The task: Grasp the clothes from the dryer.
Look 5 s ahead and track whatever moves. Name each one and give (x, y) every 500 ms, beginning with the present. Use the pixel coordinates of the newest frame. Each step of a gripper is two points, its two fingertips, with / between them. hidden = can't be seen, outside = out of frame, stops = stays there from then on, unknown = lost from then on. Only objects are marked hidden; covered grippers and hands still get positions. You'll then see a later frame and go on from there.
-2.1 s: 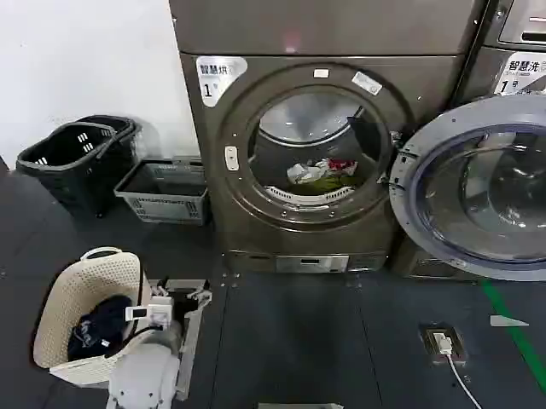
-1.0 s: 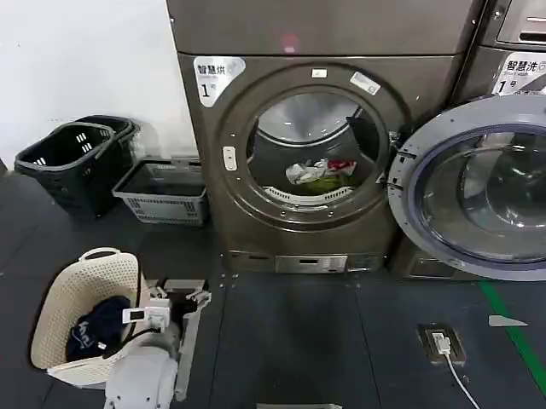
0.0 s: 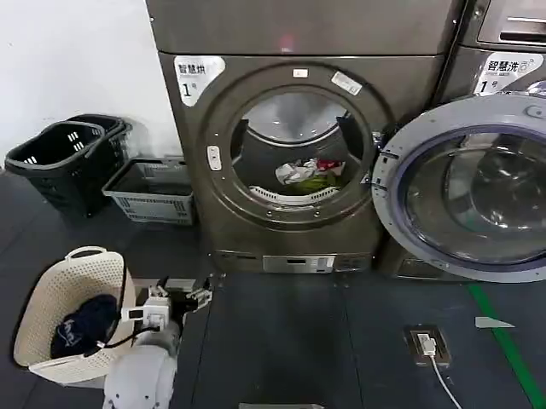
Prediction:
olive green garment: (315, 182) (308, 182) (298, 182) (289, 182) (282, 183) (273, 183) (265, 183) (264, 183) (265, 187) (265, 192) (264, 198)
white garment: (298, 172) (290, 172) (281, 171) (273, 172) (267, 172) (259, 172) (252, 172) (251, 172) (251, 176) (249, 180) (249, 186)
red garment: (329, 165) (322, 166) (313, 165) (305, 165) (298, 166) (289, 165) (281, 165) (280, 166) (281, 170) (280, 174) (281, 179)

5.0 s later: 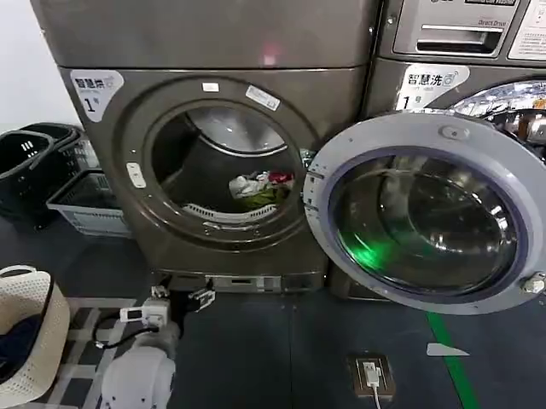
olive green garment: (264, 198) (264, 204) (264, 212) (264, 220) (264, 229) (263, 239) (260, 253) (260, 266) (261, 276) stops
white garment: (249, 186) (247, 191) (249, 197) (249, 203) (250, 210) (249, 218) (247, 229) (245, 239) (243, 246) stops
red garment: (281, 179) (281, 185) (282, 192) (282, 198) (281, 205) (281, 214) (280, 224) (278, 235) (276, 243) stops
robot gripper: (171, 274)/(212, 278) (172, 274)/(212, 278) (172, 273)/(212, 276) (172, 273)/(211, 276) (171, 274)/(210, 277) (172, 272)/(211, 276) (173, 272)/(212, 275) (173, 272)/(213, 275) (175, 270)/(214, 274) (182, 262)/(217, 268) (189, 259)/(220, 272)

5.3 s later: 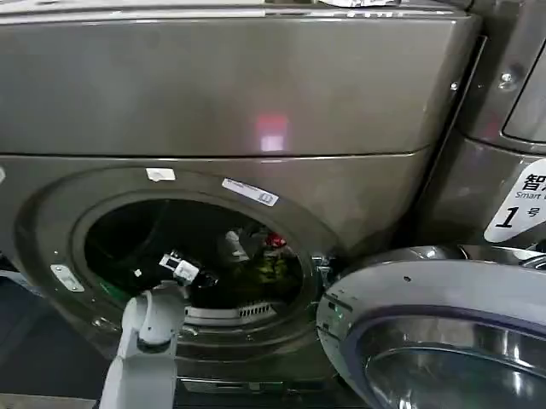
olive green garment: (262, 273) (262, 273) (262, 273) (262, 273) (262, 273) (262, 273) (262, 273) (268, 271) (271, 265) (263, 253) (254, 241)
red garment: (276, 241) (276, 241) (276, 241) (276, 241) (276, 241) (276, 241) (277, 241) (281, 243) (288, 245) hidden hidden
robot gripper: (193, 257)/(221, 274) (216, 257)/(232, 281) (225, 249)/(233, 277) (234, 246)/(235, 275) (242, 247)/(239, 276) (249, 251)/(245, 279) (258, 253)/(253, 279) (258, 258)/(256, 273) (257, 257)/(256, 264) (247, 246)/(248, 252) (238, 235)/(240, 239)

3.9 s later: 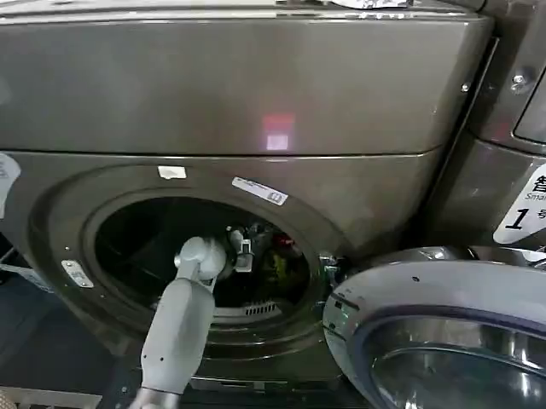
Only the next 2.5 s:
olive green garment: (273, 268) (264, 255) (256, 243) (247, 233) (239, 228) (230, 223)
white garment: (254, 242) (249, 244) (244, 246) (240, 248) stops
robot gripper: (258, 259)/(258, 267) (249, 248)/(250, 254) (240, 237)/(242, 242) (230, 227)/(233, 231) (219, 223)/(223, 225) (209, 218)/(213, 220)

